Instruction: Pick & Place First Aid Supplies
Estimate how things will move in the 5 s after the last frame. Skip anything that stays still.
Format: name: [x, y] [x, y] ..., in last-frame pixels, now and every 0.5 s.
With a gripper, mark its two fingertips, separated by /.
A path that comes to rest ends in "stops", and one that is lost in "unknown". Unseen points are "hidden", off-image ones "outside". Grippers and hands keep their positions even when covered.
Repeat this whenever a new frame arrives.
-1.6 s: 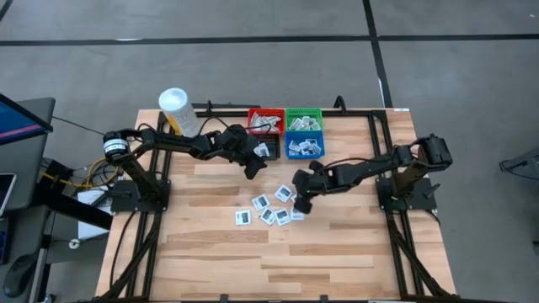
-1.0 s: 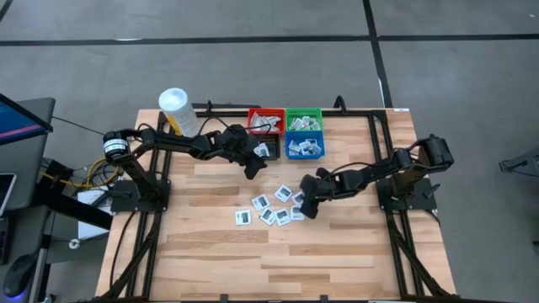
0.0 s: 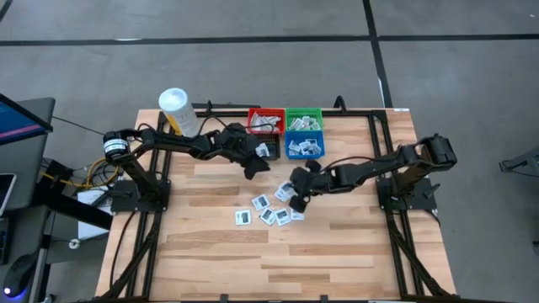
small white first aid packet: [288, 188] [282, 182] [277, 177] [276, 174] [275, 173] [272, 152] [268, 152] stops
robot's left gripper: [268, 166]/[269, 170] [272, 170]/[272, 172] [272, 169]/[272, 172] [272, 169]/[272, 172] [272, 170]/[272, 170] [271, 151]/[271, 151] [264, 141]/[265, 142] [261, 145]/[264, 148] [267, 161]/[268, 165] [269, 169]/[270, 173] [269, 170]/[270, 175]
robot's right gripper: [291, 187]/[291, 187] [279, 172]/[279, 172] [279, 177]/[279, 177] [277, 170]/[277, 170] [277, 169]/[277, 169] [277, 173]/[279, 169] [278, 178]/[282, 168] [284, 186]/[287, 177] [298, 211]/[299, 203] [303, 210]/[305, 202] [299, 214]/[301, 206]

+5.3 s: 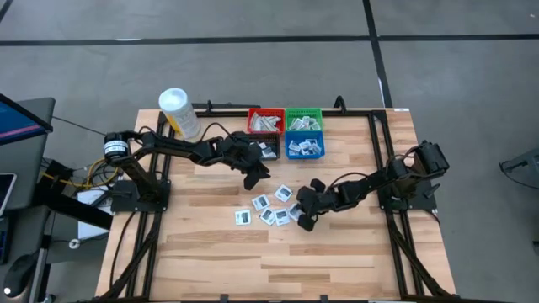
small white first aid packet: [296, 212] [297, 215] [297, 216] [297, 218] [297, 217] [290, 203] [282, 173] [278, 165] stops
robot's left gripper: [269, 172]/[269, 177] [268, 174]/[269, 178] [268, 174]/[269, 178] [268, 176]/[269, 181] [267, 178]/[269, 182] [266, 180]/[267, 183] [268, 167]/[268, 171] [268, 161]/[269, 165] [271, 166]/[272, 170] stops
robot's right gripper: [300, 212]/[300, 210] [294, 197]/[294, 197] [291, 208]/[292, 205] [293, 219]/[295, 208] [296, 215]/[296, 214] [285, 202]/[285, 202] [279, 167]/[279, 167] [275, 154]/[275, 154] [273, 158]/[273, 158] [271, 159]/[271, 159] [268, 161]/[268, 161]

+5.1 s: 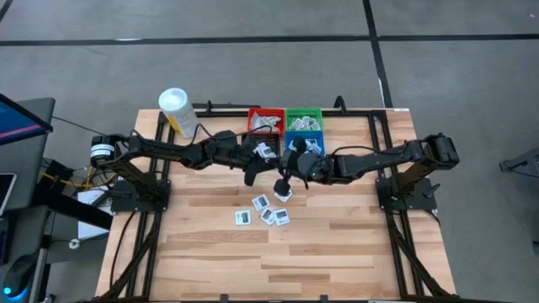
small white first aid packet: [278, 166] [277, 163] [272, 158] [266, 153] [262, 150] stops
small white first aid packet: [283, 194] [283, 194] [283, 194] [283, 194] [283, 194] [283, 194] [282, 194] [281, 191] [279, 186] [268, 175] [261, 169]
robot's left gripper: [274, 167]/[274, 167] [273, 164]/[274, 164] [262, 144]/[263, 145] [259, 143]/[260, 144] [255, 147]/[257, 149] [255, 158]/[257, 161] [251, 170]/[252, 173] [249, 173]/[250, 176] [249, 170]/[251, 171] [254, 164]/[255, 165] [255, 166]/[256, 167]
robot's right gripper: [268, 161]/[268, 161] [269, 162]/[272, 156] [274, 168]/[281, 158] [275, 170]/[281, 160] [277, 171]/[282, 162] [277, 204]/[281, 196] [282, 200]/[285, 192] [284, 204]/[286, 198] [285, 194]/[285, 193] [265, 177]/[265, 177] [259, 168]/[259, 168]

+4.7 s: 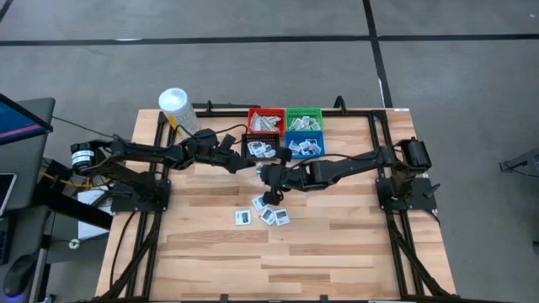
small white first aid packet: [262, 170] [261, 168] [260, 166] [256, 160] [253, 154] stops
small white first aid packet: [282, 216] [282, 216] [282, 216] [282, 216] [282, 216] [282, 216] [280, 216] [276, 214] [269, 204] [258, 190] [255, 183]
robot's left gripper: [254, 164]/[255, 165] [255, 166]/[256, 166] [255, 162]/[256, 162] [250, 140]/[250, 140] [252, 141]/[253, 142] [256, 159]/[257, 161] [254, 193]/[253, 196] [250, 198]/[249, 201] [251, 196]/[251, 198] [254, 193]/[253, 196] [254, 193]/[254, 194]
robot's right gripper: [262, 173]/[262, 173] [258, 167]/[258, 166] [257, 168]/[258, 164] [267, 176]/[270, 169] [269, 180]/[273, 172] [278, 207]/[280, 199] [282, 214]/[284, 208] [284, 215]/[285, 213] [276, 202]/[276, 202] [260, 186]/[260, 186] [258, 185]/[258, 185]

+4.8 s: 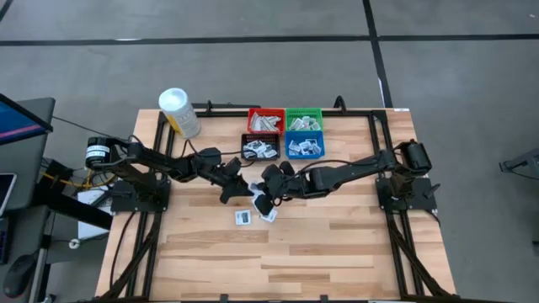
small white first aid packet: [255, 189] [255, 172] [255, 155] [255, 146] stops
small white first aid packet: [269, 214] [269, 214] [269, 214] [269, 214] [269, 214] [269, 214] [268, 215] [266, 219] [260, 221] stops
robot's left gripper: [254, 193]/[253, 195] [255, 189]/[254, 189] [255, 168]/[255, 169] [257, 146]/[257, 147] [254, 140]/[255, 142] [252, 162]/[253, 165] [253, 185]/[253, 187] [253, 189]/[253, 192] stops
robot's right gripper: [258, 185]/[258, 185] [257, 187]/[259, 184] [258, 191]/[265, 181] [261, 194]/[268, 185] [262, 194]/[269, 185] [266, 213]/[271, 204] [271, 228]/[275, 221] [274, 227]/[275, 226] [265, 226]/[266, 225] [265, 228]/[269, 221] [274, 226]/[276, 222]

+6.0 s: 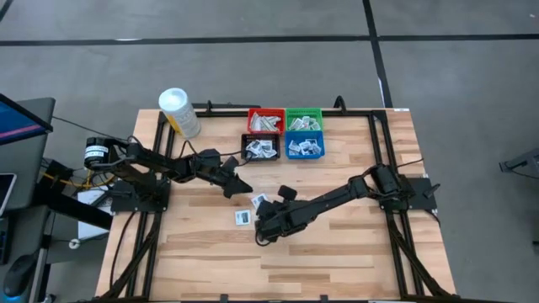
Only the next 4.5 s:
small white first aid packet: [260, 211] [255, 205] [250, 199] [250, 183] [251, 164] [253, 146] stops
robot's left gripper: [252, 190]/[253, 191] [251, 193]/[252, 195] [251, 194]/[252, 194] [252, 192]/[252, 192] [254, 168]/[254, 169] [250, 143]/[250, 143] [251, 135]/[252, 137] [248, 151]/[250, 153] [241, 173]/[242, 176] [241, 185]/[241, 188]
robot's right gripper: [272, 209]/[272, 209] [261, 198]/[261, 198] [258, 197]/[258, 197] [257, 199]/[258, 196] [256, 205]/[262, 195] [259, 203]/[265, 194] [262, 198]/[267, 189] [261, 195]/[266, 187] [254, 203]/[257, 195] [257, 210]/[259, 204]

